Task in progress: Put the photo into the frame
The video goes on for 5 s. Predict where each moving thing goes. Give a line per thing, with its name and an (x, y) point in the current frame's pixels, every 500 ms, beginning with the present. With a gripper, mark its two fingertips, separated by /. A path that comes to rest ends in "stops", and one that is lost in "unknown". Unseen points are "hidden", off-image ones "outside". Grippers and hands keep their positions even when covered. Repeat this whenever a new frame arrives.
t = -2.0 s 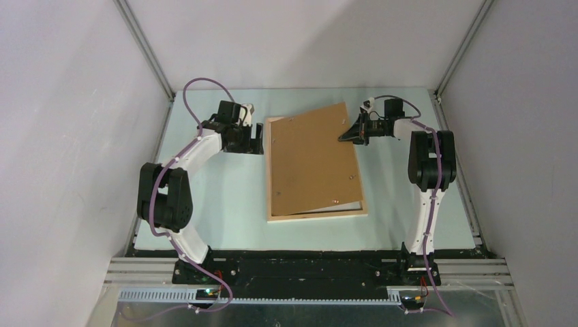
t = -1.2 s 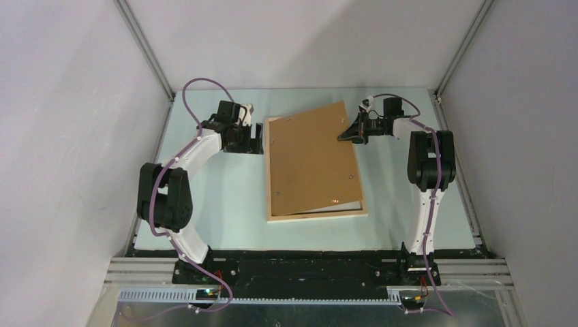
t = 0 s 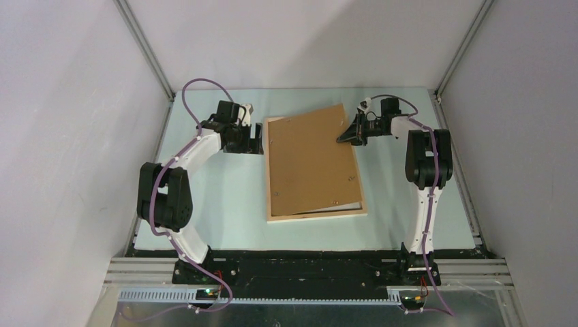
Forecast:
brown backing board: (312, 162) (312, 162) (312, 163) (312, 164) (312, 165) (312, 166) (312, 166) (312, 166) (312, 166) (309, 169) (307, 178)
light wooden picture frame: (312, 166) (312, 166) (312, 166) (312, 166) (312, 166) (312, 166) (312, 166) (312, 166) (312, 166) (309, 170) (307, 178)
robot's left gripper: (241, 151)/(262, 152) (241, 151)/(262, 152) (241, 151)/(262, 152) (242, 151)/(263, 152) (242, 151)/(263, 152) (242, 151)/(263, 152) (241, 151)/(263, 152) (239, 149)/(261, 150) (241, 153)/(263, 154) (250, 159)/(271, 158) (251, 162)/(271, 161)
robot's right gripper: (336, 141)/(337, 142) (335, 141)/(339, 147) (332, 147)/(342, 153) (334, 147)/(347, 151) (337, 148)/(351, 151) (338, 146)/(352, 149) (345, 143)/(359, 144) (351, 153)/(359, 152) (352, 160)/(355, 160) (351, 163)/(354, 163) (348, 171)/(351, 171)

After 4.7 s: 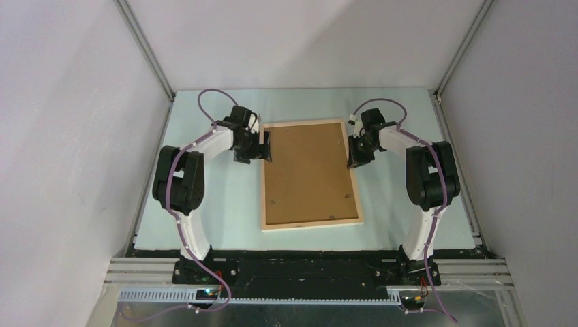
brown backing board: (307, 173) (306, 181) (306, 187) stops
light wooden picture frame: (307, 173) (306, 181) (306, 187) stops
robot's left gripper: (251, 162)/(271, 161) (251, 164)/(270, 162) (252, 169)/(269, 168) (254, 168)/(266, 168) (256, 170)/(264, 170) (258, 170)/(264, 170) stops
robot's right gripper: (349, 168)/(352, 167) (349, 175)/(351, 175) (349, 181)/(352, 181) (347, 181)/(353, 181) (346, 166)/(355, 166) (344, 157)/(355, 157) (343, 153)/(354, 154) (340, 155)/(350, 155) stops

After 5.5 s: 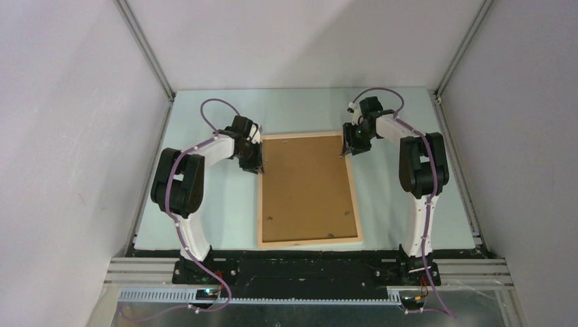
robot's right gripper: (343, 154)/(352, 154) (340, 154)/(349, 154) (339, 156)/(348, 155) (342, 156)/(348, 155) (344, 156)/(348, 155) (345, 152)/(354, 151) (350, 160)/(362, 159) (349, 190)/(360, 186) (350, 188)/(354, 187) (345, 177)/(352, 175) (345, 181)/(357, 178)

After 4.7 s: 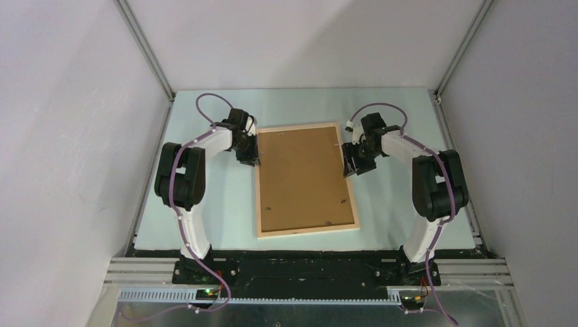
robot's right gripper: (345, 176)/(356, 174) (344, 191)/(356, 188) (341, 197)/(354, 192) (341, 197)/(352, 192) (342, 199)/(352, 194) (344, 200)/(353, 194) (346, 200)/(354, 195) (349, 199)/(354, 195) (350, 198)/(359, 192) (348, 178)/(358, 176) (342, 168)/(350, 166)

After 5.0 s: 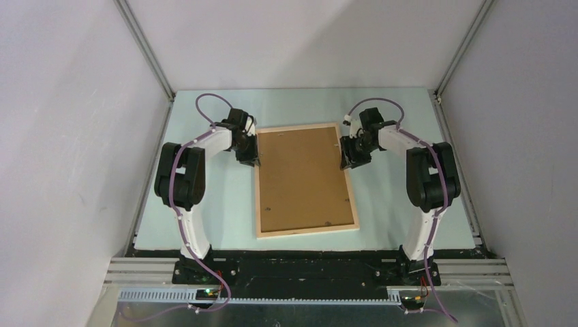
brown backing board: (303, 179) (303, 179) (312, 182) (318, 186) stops
light wooden picture frame: (303, 179) (303, 179) (312, 182) (318, 187) stops
robot's left gripper: (257, 165)/(260, 165) (258, 165)/(261, 165) (256, 164)/(273, 162) (262, 151)/(279, 151) (267, 152)/(281, 154) (268, 151)/(281, 153) (270, 153)/(285, 155) (273, 153)/(285, 155) (274, 154)/(282, 155) stops
robot's right gripper: (342, 168)/(351, 167) (345, 167)/(348, 167) (355, 174)/(358, 174) (361, 180)/(364, 180) stops

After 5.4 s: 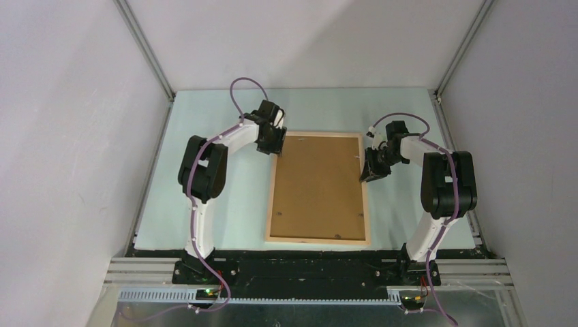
robot's left gripper: (271, 154)/(281, 155) (260, 154)/(280, 160) (255, 173)/(274, 183) (257, 182)/(276, 192) (262, 183)/(280, 193) (265, 188)/(283, 198) (268, 191)/(285, 202) (271, 193)/(285, 205) (270, 193)/(285, 205) (268, 195)/(282, 208) (269, 197)/(280, 208)

